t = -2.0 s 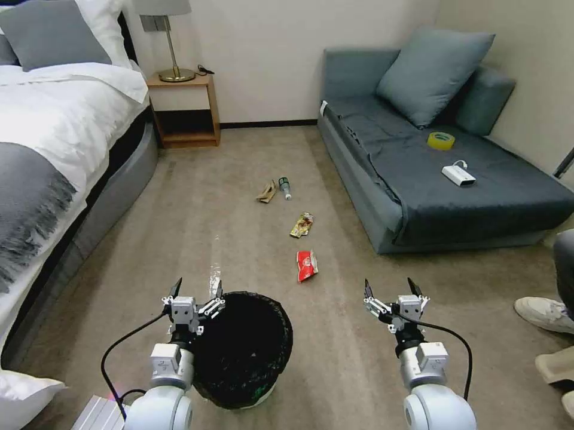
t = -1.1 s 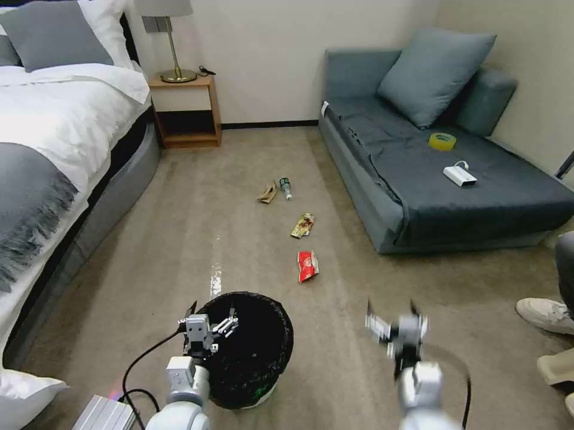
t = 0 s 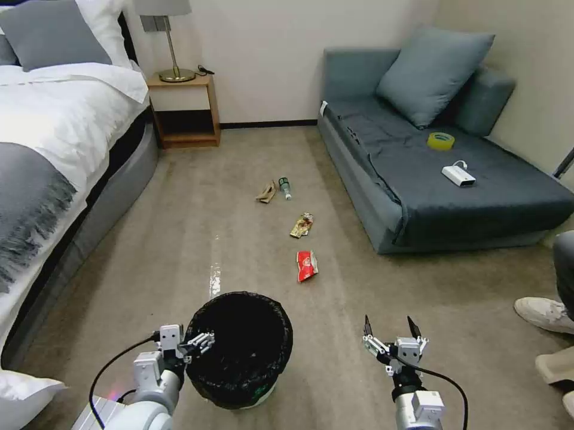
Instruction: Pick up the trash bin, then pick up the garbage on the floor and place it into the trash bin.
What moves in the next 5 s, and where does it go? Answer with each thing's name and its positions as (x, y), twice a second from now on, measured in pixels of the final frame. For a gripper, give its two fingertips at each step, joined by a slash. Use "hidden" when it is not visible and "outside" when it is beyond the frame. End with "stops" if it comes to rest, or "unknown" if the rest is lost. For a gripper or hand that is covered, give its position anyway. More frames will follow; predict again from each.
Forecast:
black-lined trash bin: (240, 350) (240, 350) (243, 347) (231, 334) (211, 323) (196, 316) (183, 313) (178, 310) (175, 307) stops
red snack bag: (307, 266) (307, 266) (307, 266) (307, 266) (307, 266) (307, 266) (307, 272) (309, 312) (313, 350) stops
gold foil wrapper: (302, 225) (302, 225) (302, 225) (302, 225) (302, 225) (302, 225) (301, 230) (304, 258) (307, 284) stops
plastic bottle with green label: (285, 188) (285, 188) (285, 188) (285, 188) (285, 188) (285, 188) (284, 192) (285, 211) (285, 230) stops
crumpled brown paper: (266, 193) (266, 193) (266, 193) (266, 193) (266, 193) (266, 193) (265, 196) (265, 217) (263, 237) stops
robot's left gripper: (176, 331)/(214, 327) (192, 332)/(212, 329) (203, 328)/(206, 327) (187, 310)/(189, 310) (165, 305)/(167, 305) (152, 302)/(154, 301) (136, 298)/(139, 297) (132, 296)/(134, 295) (127, 296)/(129, 295) stops
robot's right gripper: (409, 321)/(367, 319) (410, 320)/(368, 318) (409, 321)/(367, 319) (404, 318)/(363, 320) (404, 312)/(363, 317) (398, 313)/(358, 320) (395, 313)/(355, 320) (391, 313)/(351, 320) (365, 310)/(328, 318) (333, 335)/(302, 345) (330, 335)/(302, 339)

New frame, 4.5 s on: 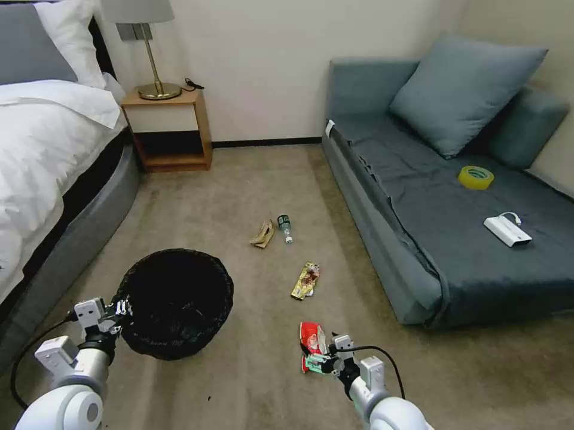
black-lined trash bin: (174, 304) (174, 306) (175, 306) (178, 308) (182, 310) (197, 313) (214, 317) (226, 319) (232, 319) (230, 317) (211, 311)
red snack bag: (313, 347) (313, 347) (313, 347) (313, 345) (315, 334) (279, 310) (234, 284) (221, 290) (229, 319) (237, 342) (220, 335)
robot's left gripper: (126, 291)/(129, 291) (127, 292)/(129, 292) (129, 292)/(131, 291) (131, 295)/(133, 294) (136, 296)/(138, 296) (148, 299)/(150, 299) (173, 301)/(175, 300) (185, 299)/(187, 298) (189, 299)/(191, 299) (186, 296)/(188, 296) (167, 293)/(169, 292)
robot's right gripper: (333, 335)/(302, 345) (330, 335)/(302, 339) (332, 343)/(305, 347) (322, 348)/(312, 349) (317, 339)/(316, 339) (310, 263)/(310, 263) (242, 252)/(242, 253) (220, 311)/(220, 312) (243, 307)/(229, 326) (290, 266)/(259, 295) (362, 279)/(321, 288)

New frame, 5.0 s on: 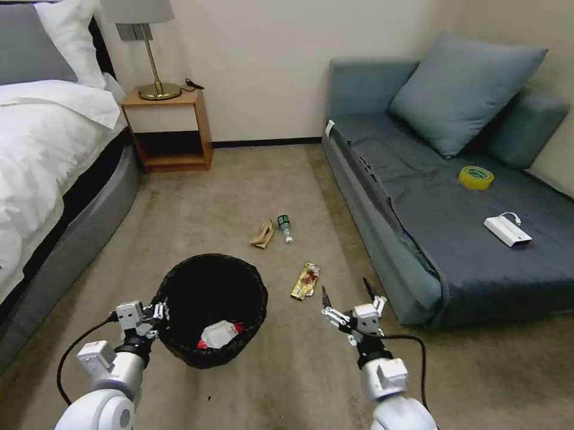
black-lined trash bin: (211, 311) (195, 311) (178, 311) (170, 308) (165, 306) (161, 306) (159, 306) (163, 307) (170, 306) (164, 300) (173, 301)
red snack bag: (220, 335) (206, 334) (192, 335) (186, 331) (180, 330) (177, 330) (175, 330) (178, 331) (184, 330) (177, 324) (184, 325)
gold foil wrapper: (306, 281) (306, 281) (306, 281) (306, 281) (306, 281) (306, 287) (307, 314) (310, 353) stops
plastic bottle with green label: (285, 228) (285, 228) (285, 228) (285, 228) (285, 228) (285, 232) (284, 249) (283, 275) stops
crumpled brown paper: (263, 235) (263, 235) (263, 235) (263, 235) (263, 235) (262, 239) (260, 257) (257, 285) stops
robot's left gripper: (167, 293)/(169, 292) (147, 295)/(149, 294) (130, 296)/(132, 295) (122, 294)/(124, 293) (116, 292)/(118, 292) (111, 293)/(114, 292) (109, 293)/(112, 293) (115, 294)/(117, 293) (122, 291)/(124, 291) (117, 286)/(119, 286) (126, 287)/(128, 286)
robot's right gripper: (362, 279)/(321, 288) (359, 300)/(319, 311) (354, 300)/(314, 310) (354, 301)/(314, 311) (350, 302)/(310, 313) (348, 304)/(309, 315) (345, 306)/(305, 318) (331, 311)/(294, 326) (317, 324)/(286, 338) (329, 337)/(302, 342) (333, 345)/(306, 344)

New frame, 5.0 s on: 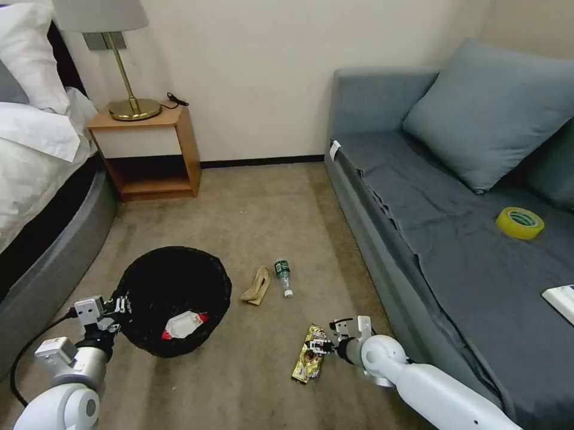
black-lined trash bin: (173, 301) (171, 304) (171, 304) (171, 305) (171, 305) (173, 306) (177, 306) (180, 306) (190, 309) (204, 310) (219, 315)
red snack bag: (184, 325) (182, 327) (181, 327) (181, 327) (180, 328) (182, 328) (186, 328) (189, 329) (199, 331) (212, 334) (227, 339)
gold foil wrapper: (310, 353) (310, 353) (308, 353) (304, 352) (299, 352) (295, 342) (293, 320) (291, 298) (224, 250) (201, 283) (237, 307)
robot's left gripper: (126, 287)/(128, 286) (125, 288)/(127, 288) (126, 289)/(128, 288) (127, 288)/(129, 288) (126, 290)/(128, 289) (126, 289)/(129, 289) (129, 290)/(131, 289) (136, 290)/(138, 290) (148, 293)/(150, 292) (161, 293)/(162, 292) (178, 294)/(180, 294)
robot's right gripper: (333, 345)/(306, 344) (328, 342)/(302, 341) (327, 344)/(301, 344) (316, 346)/(291, 346) (312, 346)/(294, 347) (308, 346)/(302, 346) (305, 342)/(305, 342) (305, 289)/(305, 289) (244, 223)/(243, 223) (208, 275)/(208, 275) (238, 282)/(232, 290)

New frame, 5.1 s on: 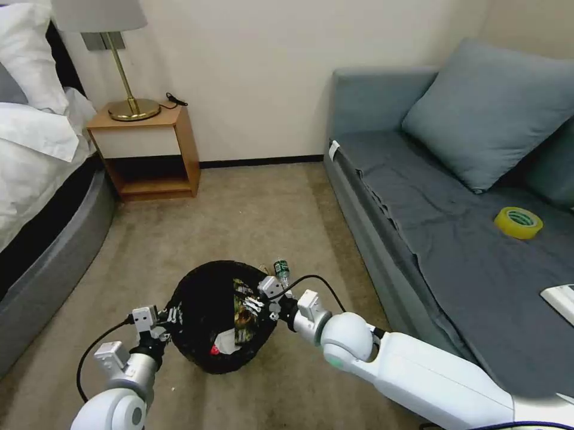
black-lined trash bin: (222, 316) (213, 321) (200, 317) (187, 314) (174, 311) (163, 309) (153, 309) (151, 314) (149, 318) (148, 321) (152, 318)
red snack bag: (231, 340) (221, 345) (210, 342) (200, 338) (189, 335) (178, 333) (169, 332) (165, 337) (161, 342) (159, 345) (162, 342)
gold foil wrapper: (247, 311) (229, 319) (217, 315) (205, 312) (194, 308) (183, 306) (173, 306) (170, 310) (167, 315) (166, 318) (170, 316)
plastic bottle with green label: (283, 276) (283, 276) (283, 276) (283, 276) (283, 276) (283, 280) (283, 287) (284, 304) (285, 321) (285, 335) (285, 335)
crumpled brown paper: (256, 286) (256, 286) (256, 286) (256, 286) (256, 286) (256, 290) (255, 297) (254, 315) (253, 333) (252, 348) (252, 348)
robot's left gripper: (180, 297)/(182, 297) (170, 303)/(172, 302) (157, 299)/(159, 298) (135, 303)/(137, 302) (124, 300)/(127, 300) (110, 302)/(113, 301) (98, 300)/(100, 299) (87, 304)/(89, 303) (80, 311)/(82, 310) (98, 308)/(100, 307) (102, 308)/(104, 307)
robot's right gripper: (245, 281)/(234, 292) (292, 247)/(263, 270) (352, 260)/(312, 279) (366, 283)/(324, 296) (358, 281)/(317, 295) (352, 281)/(312, 298) (352, 282)/(312, 299) (345, 286)/(307, 304) (330, 295)/(297, 316) (310, 320)/(284, 340) (298, 326)/(275, 343)

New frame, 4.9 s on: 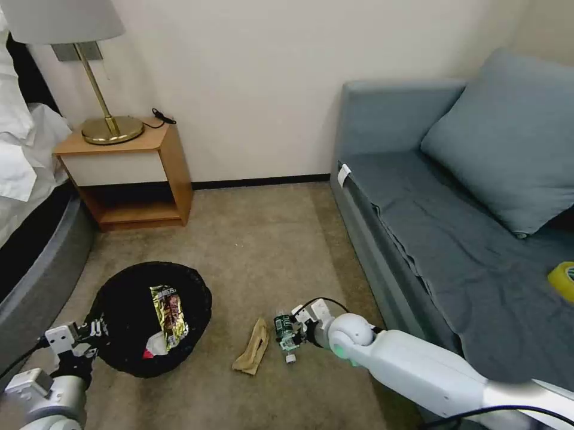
black-lined trash bin: (151, 319) (156, 315) (152, 316) (153, 316) (161, 319) (176, 315) (177, 316) (166, 316) (141, 321) (127, 324) (121, 328)
red snack bag: (161, 343) (166, 340) (162, 340) (164, 340) (170, 343) (184, 340) (185, 341) (175, 342) (148, 347) (135, 350) (130, 354)
gold foil wrapper: (169, 316) (174, 314) (170, 314) (172, 314) (178, 317) (193, 314) (193, 315) (183, 316) (157, 321) (143, 323) (137, 327)
plastic bottle with green label: (285, 335) (284, 334) (287, 332) (290, 327) (265, 244) (184, 245) (183, 282) (183, 304) (156, 316) (142, 318) (137, 322)
robot's left gripper: (100, 308)/(102, 308) (108, 304)/(110, 303) (104, 305)/(106, 304) (105, 304)/(107, 303) (113, 307)/(115, 306) (129, 301)/(131, 300) (133, 299)/(135, 299) (125, 303)/(127, 302) (91, 308)/(94, 307) (75, 312)/(78, 311) (68, 318)/(70, 317)
robot's right gripper: (301, 323)/(277, 340) (293, 328)/(270, 345) (297, 324)/(277, 339) (291, 324)/(282, 330) (264, 242)/(257, 245) (184, 246)/(175, 253) (186, 290)/(173, 304) (194, 285)/(166, 319) (245, 260)/(215, 280) (273, 330)/(244, 346) (273, 339)/(245, 353)

